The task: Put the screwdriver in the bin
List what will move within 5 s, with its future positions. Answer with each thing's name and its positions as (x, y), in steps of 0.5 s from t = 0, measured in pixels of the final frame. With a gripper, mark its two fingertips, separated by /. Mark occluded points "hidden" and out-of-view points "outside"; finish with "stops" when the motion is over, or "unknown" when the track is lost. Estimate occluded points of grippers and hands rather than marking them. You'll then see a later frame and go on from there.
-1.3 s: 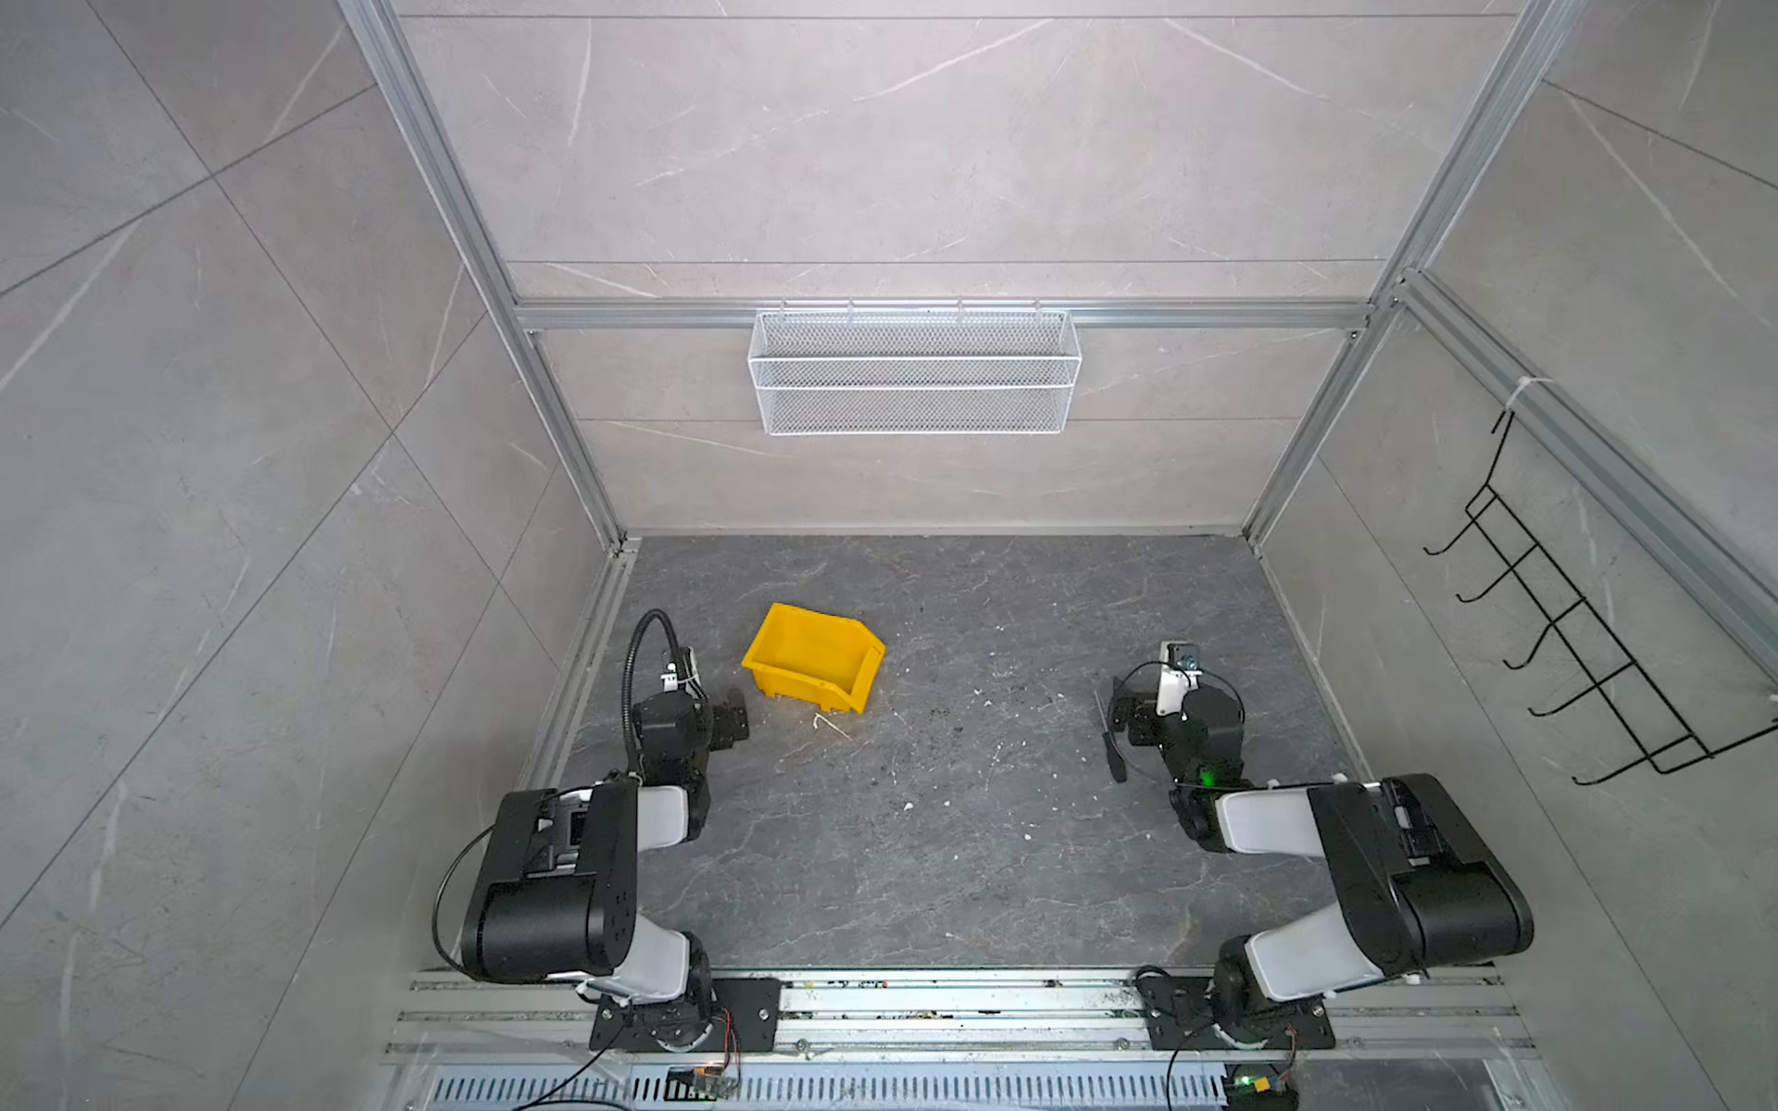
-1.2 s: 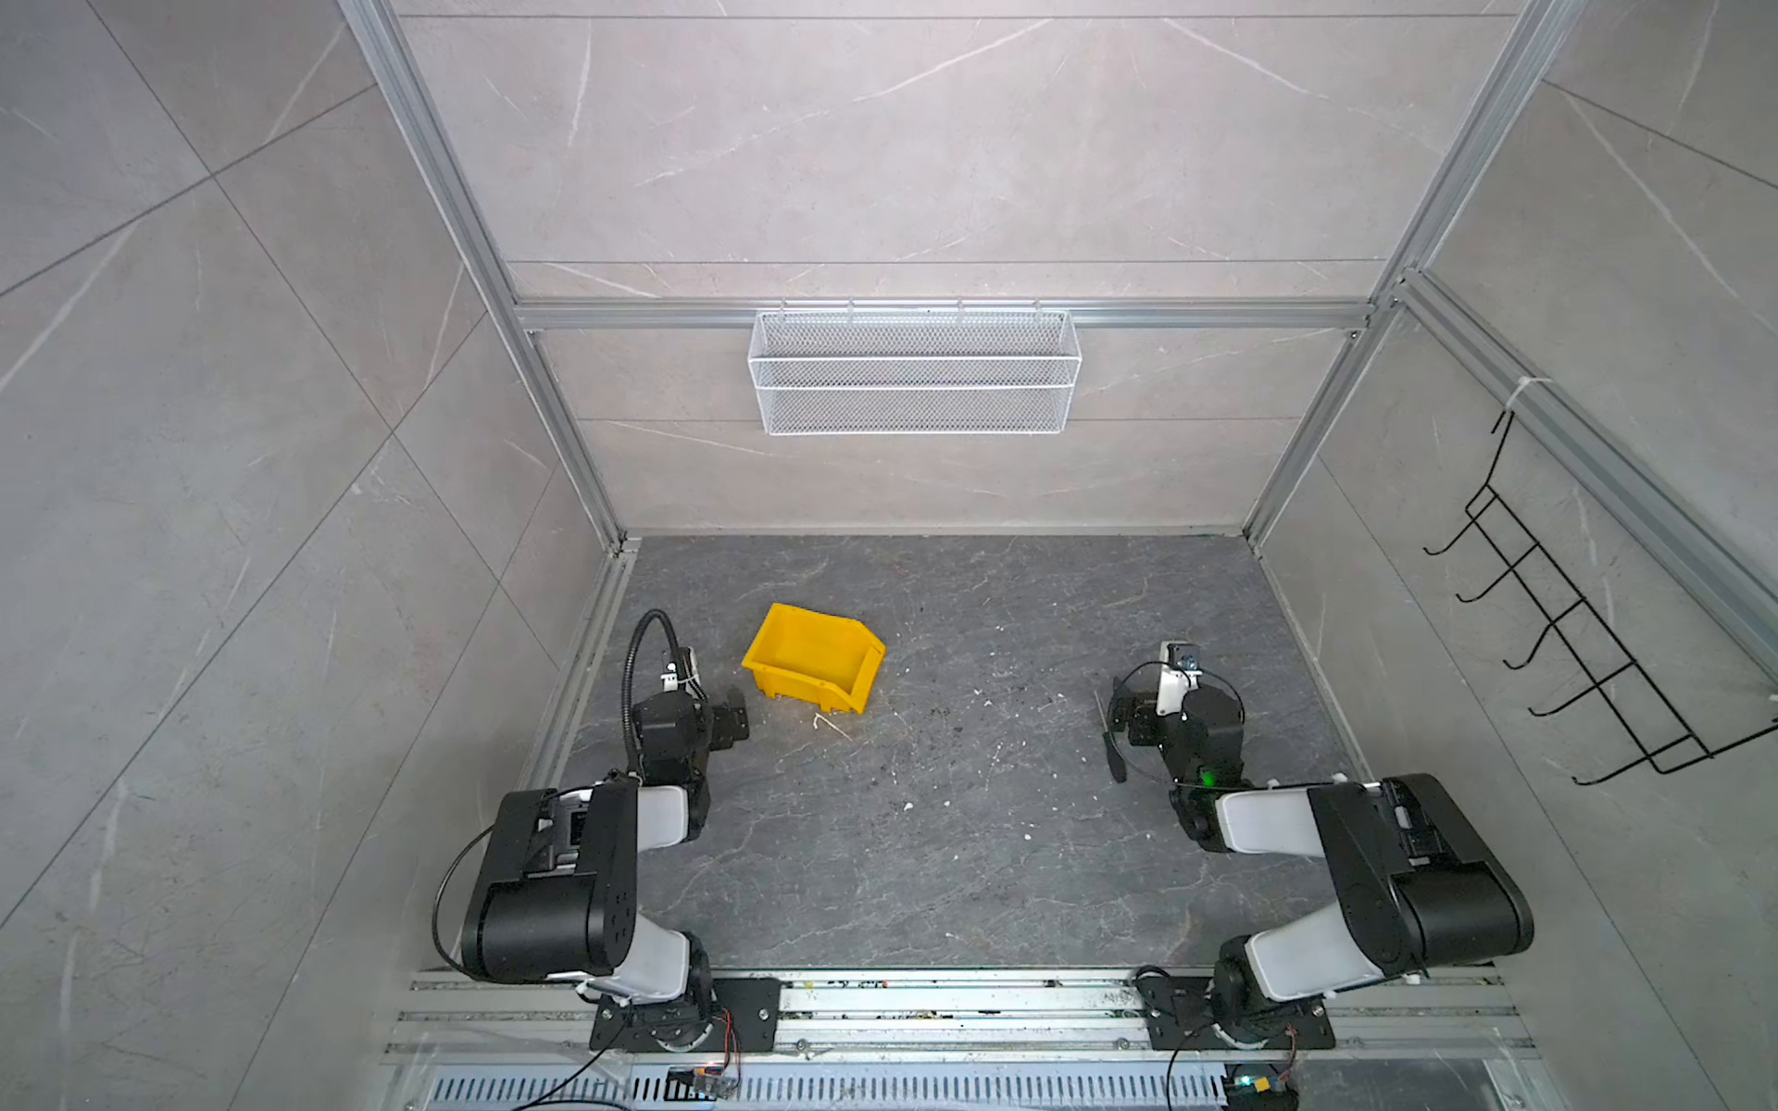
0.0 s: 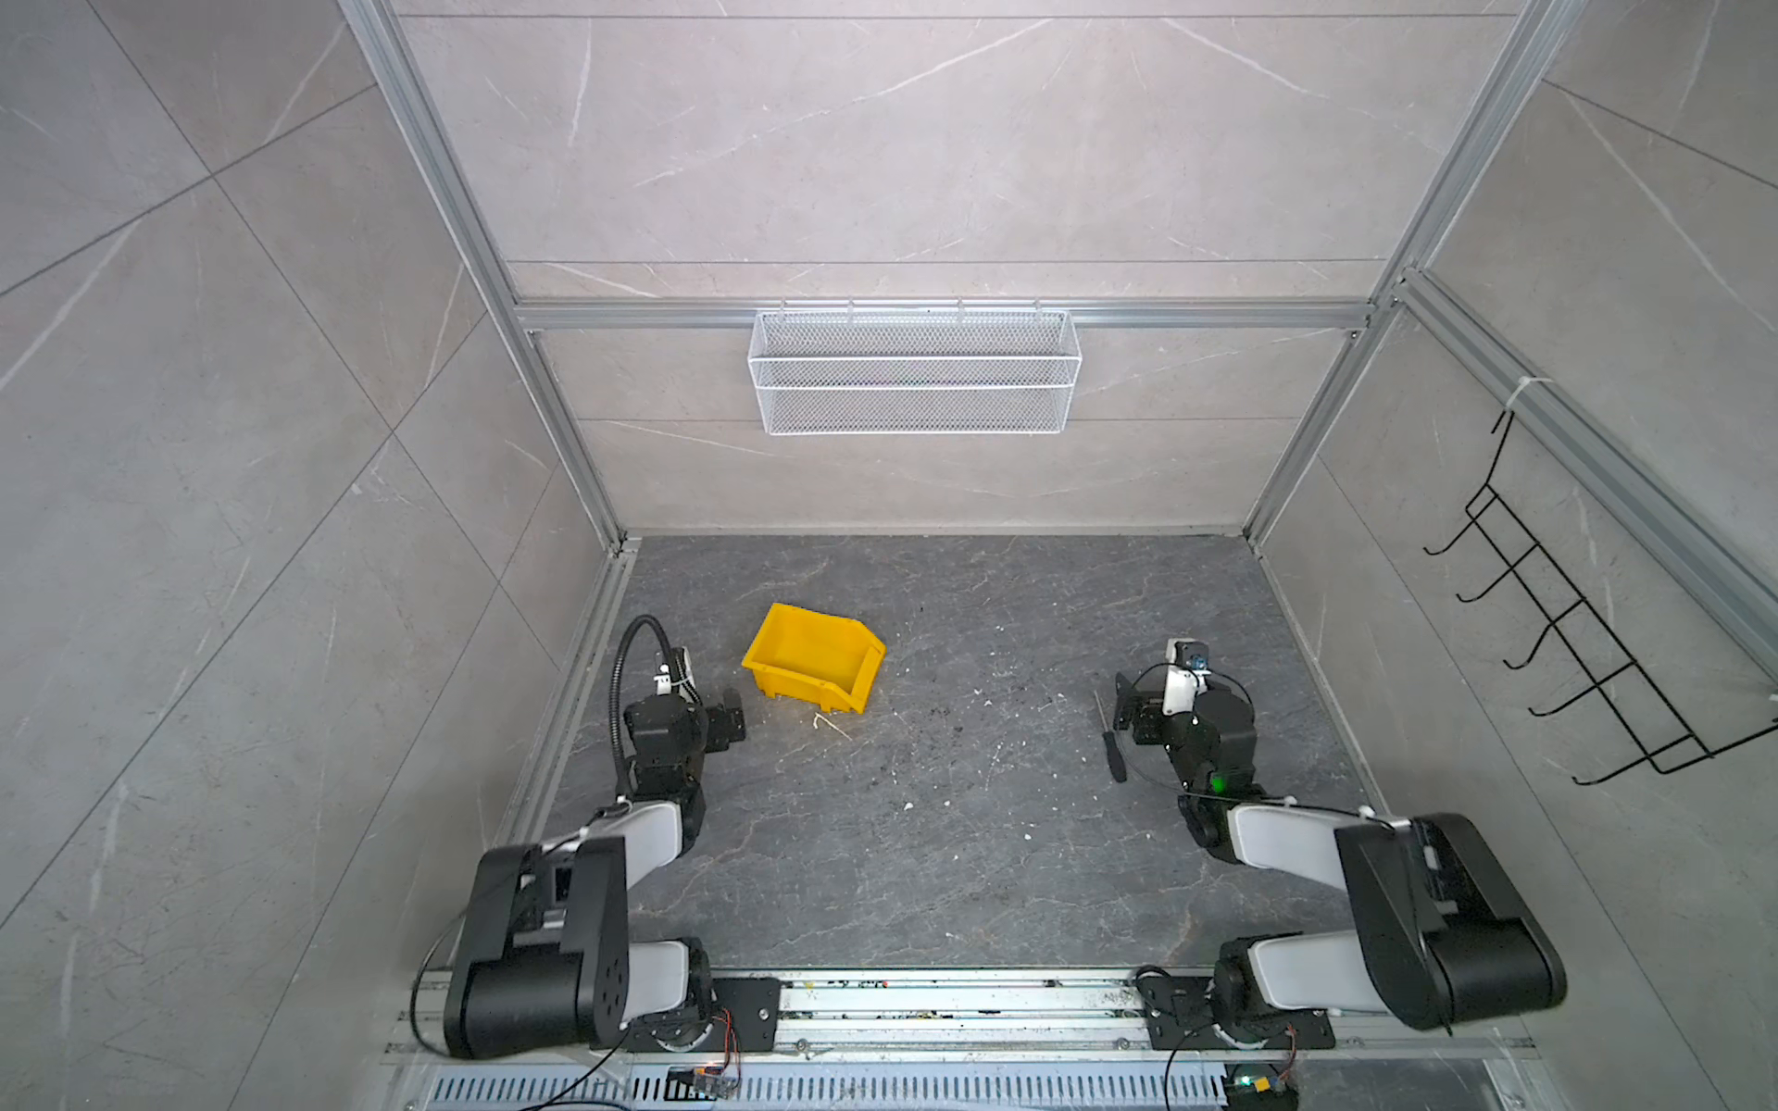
black-handled screwdriver: (1108, 742) (1108, 742) (1108, 742) (1108, 742) (1108, 742) (1108, 739) (1041, 697) (961, 655) (854, 644) (810, 648) (808, 650)
left gripper: (675, 683)/(733, 686) (761, 667)/(822, 678) (914, 711)/(956, 747) (927, 731)/(962, 773) (929, 740)/(962, 784) (920, 744)/(956, 789) (882, 739)/(923, 779) (838, 734)/(884, 769) (788, 746)/(842, 773) (775, 758)/(833, 783) (775, 758)/(831, 783)
right gripper: (1120, 672)/(1175, 672) (1133, 664)/(1195, 667) (1095, 711)/(1153, 711) (1081, 740)/(1138, 740) (1094, 753)/(1126, 751) (1103, 753)/(1122, 750) (1036, 711)/(1054, 707) (959, 670)/(975, 663) (858, 660)/(872, 648) (816, 664)/(830, 651) (814, 664)/(828, 653)

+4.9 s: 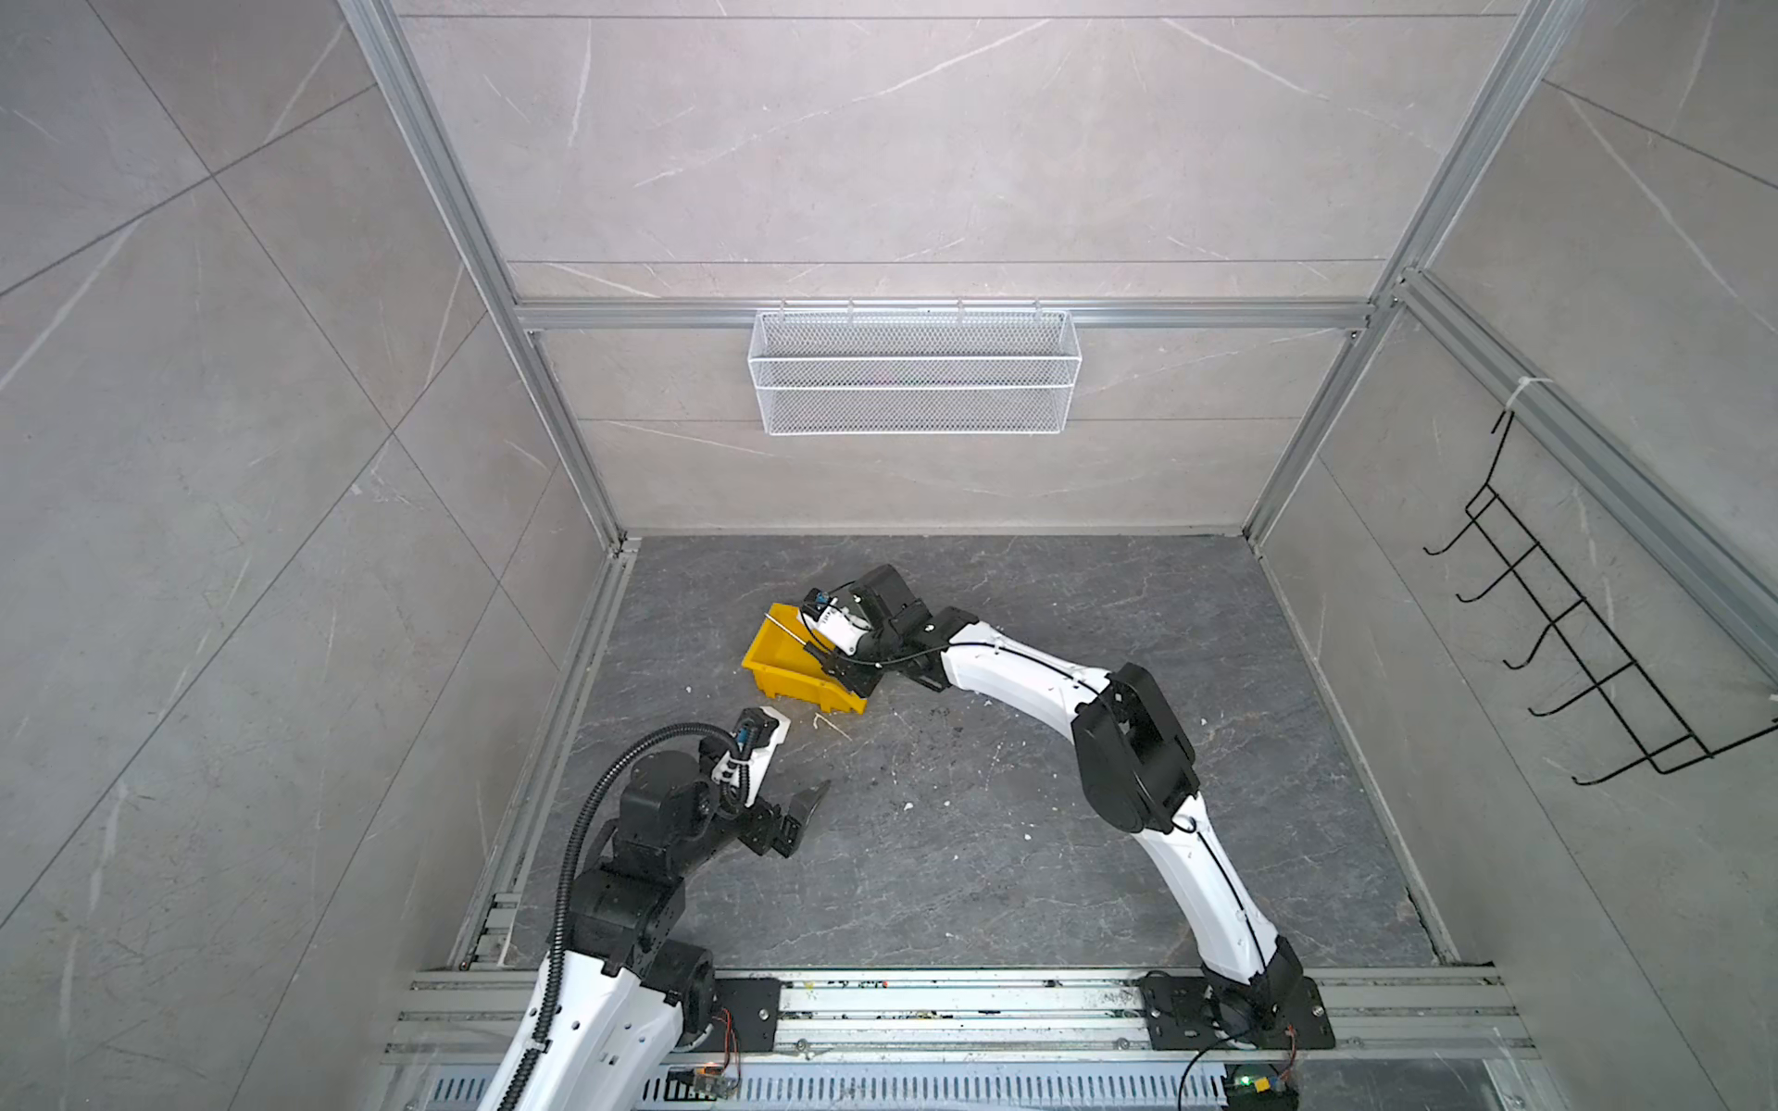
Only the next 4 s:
left gripper: (775, 758)/(831, 783) (775, 758)/(831, 783) (774, 757)/(831, 781) (770, 742)/(828, 762) (736, 717)/(795, 727) (686, 710)/(746, 713) (672, 702)/(730, 704) (679, 694)/(735, 694) (683, 692)/(739, 692)
right gripper: (814, 664)/(828, 653) (813, 668)/(830, 654) (811, 673)/(838, 644) (838, 658)/(870, 628) (948, 652)/(997, 631) (1055, 677)/(1112, 669) (1097, 689)/(1155, 687) stops

